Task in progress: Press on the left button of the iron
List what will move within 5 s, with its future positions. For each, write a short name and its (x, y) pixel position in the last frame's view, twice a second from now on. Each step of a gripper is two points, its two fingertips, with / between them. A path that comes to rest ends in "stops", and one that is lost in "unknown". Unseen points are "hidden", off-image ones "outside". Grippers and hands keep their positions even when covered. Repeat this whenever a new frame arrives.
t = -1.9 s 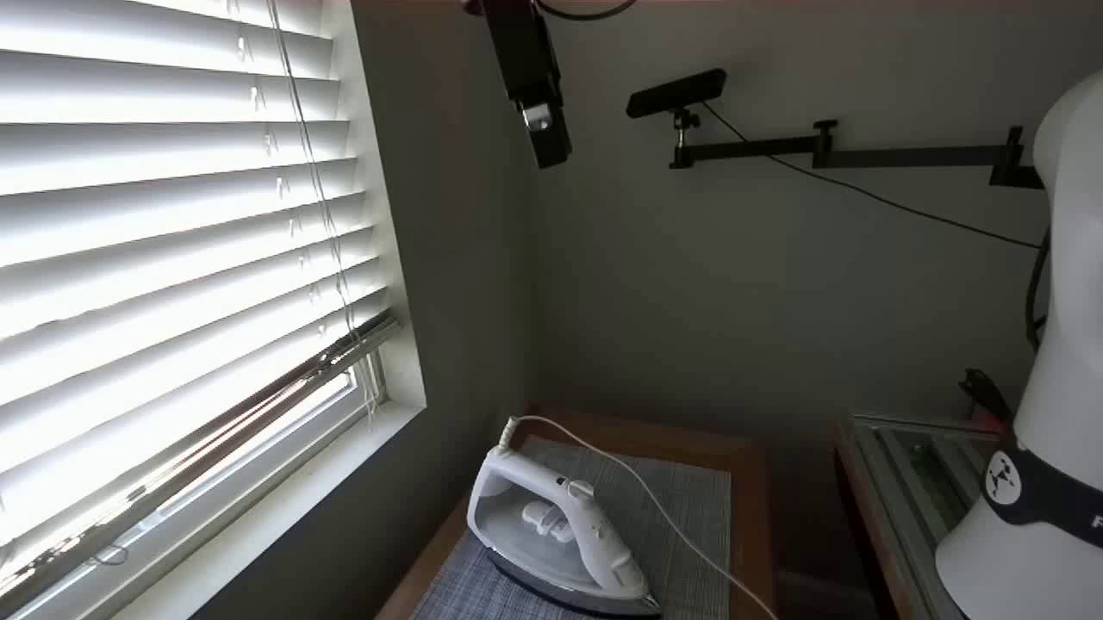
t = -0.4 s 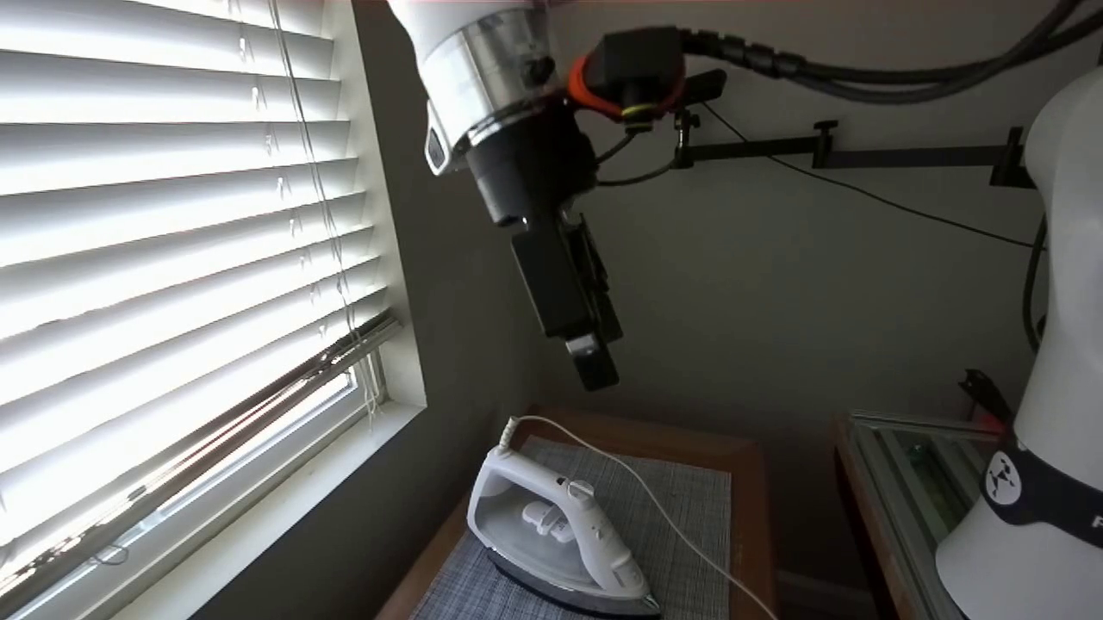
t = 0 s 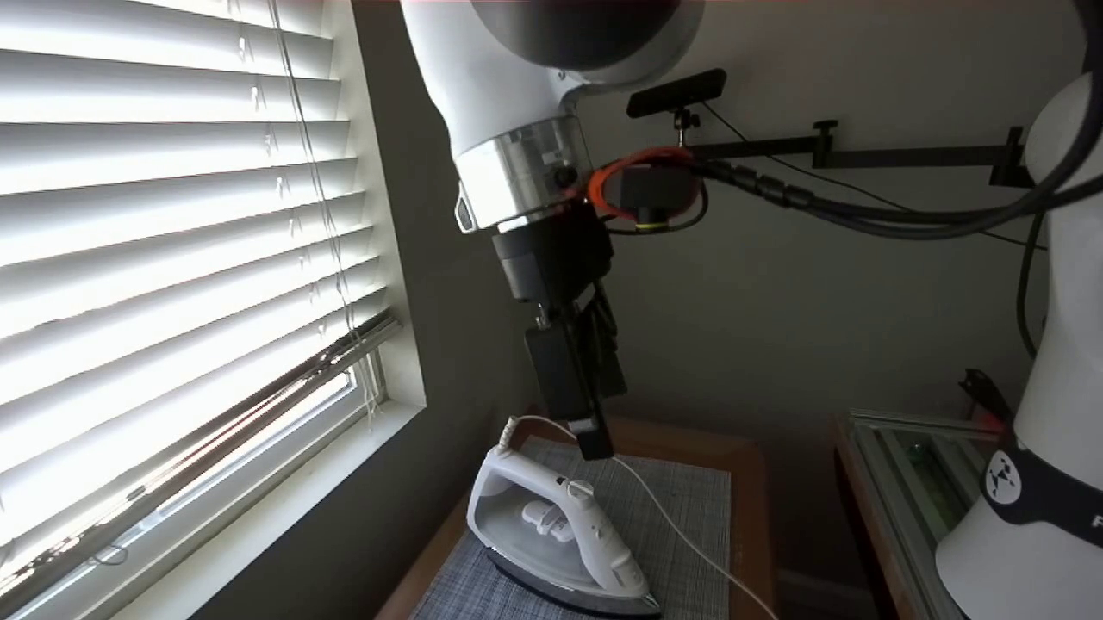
gripper: (615, 393)/(600, 450) (627, 428)/(612, 489) (624, 433)/(591, 489) (617, 474)/(586, 513) (599, 494)/(592, 503) (591, 495)/(591, 495) stops

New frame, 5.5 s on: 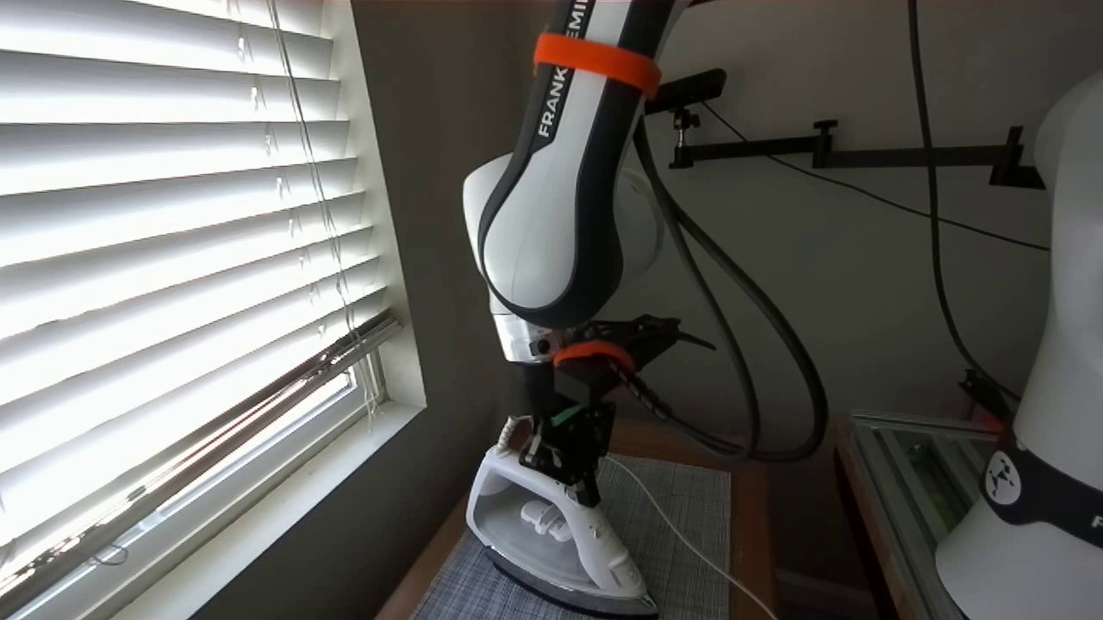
gripper: (591, 500)/(591, 501) (591, 502)/(591, 502) (591, 502)/(591, 502) (591, 502)/(591, 502) (591, 501)/(591, 502) (591, 501)/(590, 501) (583, 491)/(583, 491) (574, 469)/(573, 469) (576, 444)/(552, 463) (588, 390)/(538, 432) (591, 344)/(535, 389)

